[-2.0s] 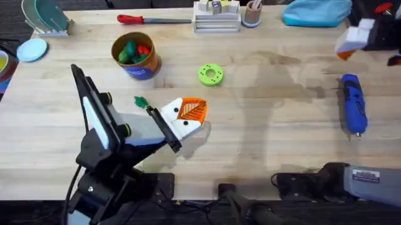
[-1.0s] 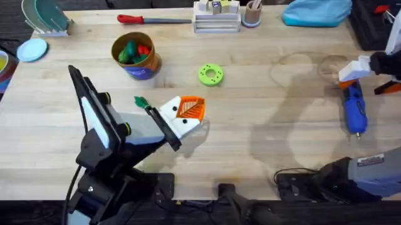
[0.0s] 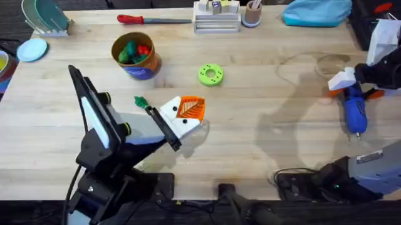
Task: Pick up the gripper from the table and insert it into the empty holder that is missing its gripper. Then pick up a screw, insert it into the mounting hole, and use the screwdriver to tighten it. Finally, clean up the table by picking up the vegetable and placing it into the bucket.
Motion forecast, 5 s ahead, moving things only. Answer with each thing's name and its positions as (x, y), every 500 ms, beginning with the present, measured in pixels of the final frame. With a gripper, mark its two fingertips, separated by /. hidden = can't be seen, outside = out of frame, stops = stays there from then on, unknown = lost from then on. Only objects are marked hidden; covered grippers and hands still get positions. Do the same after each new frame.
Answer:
blue electric screwdriver: (354, 105) (354, 105) (353, 105) (352, 107) (357, 102) (377, 87) (386, 78) (368, 62) (315, 41) (246, 32) (206, 28)
right gripper: (329, 96)/(367, 98) (334, 96)/(364, 97) (340, 96)/(363, 97) (339, 98)/(362, 99) (346, 92)/(369, 94) (370, 68)/(392, 74) (381, 54)/(400, 63) outside (315, 26)/(338, 13) (242, 21)/(261, 4) (197, 9)/(204, 0)

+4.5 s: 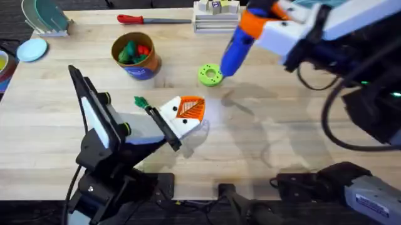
blue electric screwdriver: (246, 32) (206, 28) (178, 41) (166, 47) (165, 47) (164, 47) (163, 47) (162, 47) stops
right gripper: (242, 21)/(261, 4) (197, 9)/(204, 0) (164, 34)/(174, 7) (152, 53)/(161, 18) (150, 53)/(160, 17) (149, 53)/(159, 17) (148, 52)/(158, 16) (146, 52)/(157, 16) (145, 54)/(155, 19) stops

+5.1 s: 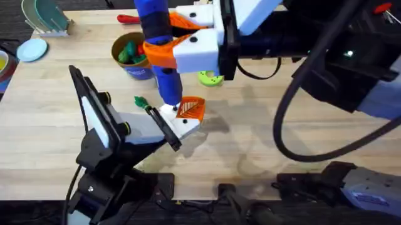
blue electric screwdriver: (160, 47) (157, 47) (160, 48) (162, 43) (162, 41) (160, 44) (158, 48) (157, 49) (157, 50) (163, 42) (168, 38)
right gripper: (144, 51)/(154, 19) (142, 51)/(152, 17) (145, 54)/(154, 19) (146, 49)/(157, 13) (146, 48)/(156, 11) (144, 51)/(154, 15) (141, 54)/(151, 19) (140, 55)/(150, 21) (140, 55)/(150, 21) (146, 48)/(157, 12) (151, 44)/(162, 7)

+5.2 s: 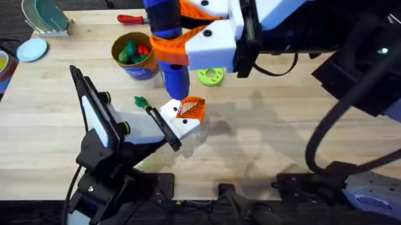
blue electric screwdriver: (169, 38) (160, 55) (157, 53) (157, 50) (156, 46) (159, 39) (157, 47) (156, 48) (156, 48) (155, 47) (167, 41)
right gripper: (152, 44)/(162, 7) (145, 61)/(153, 25) (142, 60)/(150, 24) (141, 56)/(149, 22) (139, 52)/(148, 19) (142, 46)/(152, 9) (140, 51)/(150, 16) (140, 52)/(150, 19) (140, 52)/(149, 20) (139, 51)/(148, 21) (152, 41)/(160, 17)

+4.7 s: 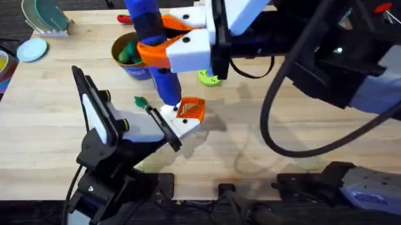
blue electric screwdriver: (155, 47) (175, 37) (195, 27) (221, 22) (270, 40) (288, 52) (286, 59) (283, 67) stops
left gripper: (204, 99)/(206, 101) (204, 99)/(205, 101) (204, 99)/(205, 101) (204, 99)/(205, 101) (204, 99)/(205, 101) (204, 99)/(205, 101) (204, 99)/(205, 101) (204, 99)/(205, 101) (200, 95)/(209, 105) (195, 91)/(214, 111) (191, 86)/(211, 110)
right gripper: (138, 51)/(147, 21) (160, 33)/(169, 14) (182, 16)/(190, 6) (209, 7)/(217, 5) (256, 35)/(267, 27) (272, 50)/(283, 40) (267, 56)/(277, 46) (262, 62)/(272, 52) (255, 67)/(262, 58) (247, 71)/(251, 64) (242, 74)/(244, 67)

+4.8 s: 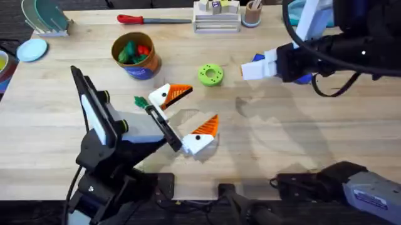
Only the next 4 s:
green toy vegetable: (147, 108) (147, 108) (147, 108) (147, 108) (147, 108) (147, 108) (132, 70) (122, 39) (131, 41)
left gripper: (192, 88)/(217, 114) (189, 83)/(201, 103) (185, 77)/(185, 92) (176, 83)/(168, 97) (166, 90)/(151, 107) (156, 98)/(133, 117) (137, 59)/(123, 70) (124, 28)/(117, 34) (135, 28)/(126, 38)

